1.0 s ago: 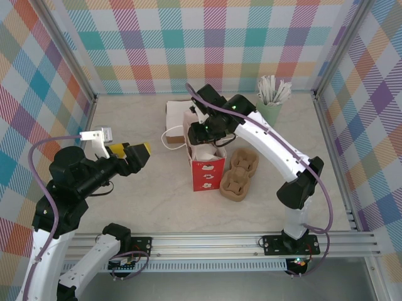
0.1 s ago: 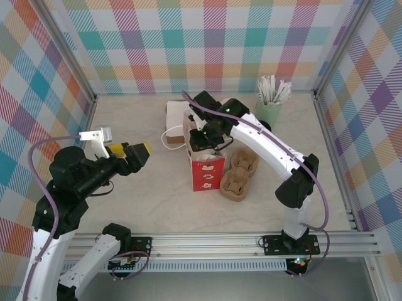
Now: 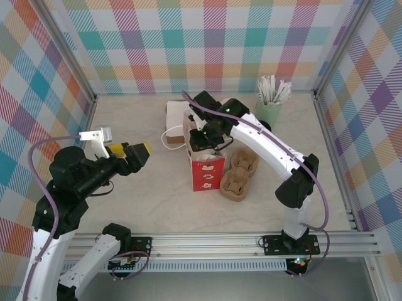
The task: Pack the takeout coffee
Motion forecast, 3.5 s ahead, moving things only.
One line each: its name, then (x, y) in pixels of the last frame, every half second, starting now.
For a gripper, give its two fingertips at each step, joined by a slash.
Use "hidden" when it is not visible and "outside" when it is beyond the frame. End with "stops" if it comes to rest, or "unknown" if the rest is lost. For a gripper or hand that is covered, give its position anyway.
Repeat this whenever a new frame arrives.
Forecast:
robot's left gripper: (130, 144)/(149, 143) (122, 150)/(143, 146) (108, 157)/(131, 148) (106, 168)/(131, 160) (113, 165)/(136, 160) (120, 160)/(142, 156) (128, 151)/(150, 150) (127, 148)/(148, 146)
robot's right gripper: (195, 148)/(200, 147) (208, 130)/(222, 127) (269, 130)/(297, 132) (275, 159)/(300, 161) (267, 151)/(289, 152) (266, 148)/(287, 148) stops

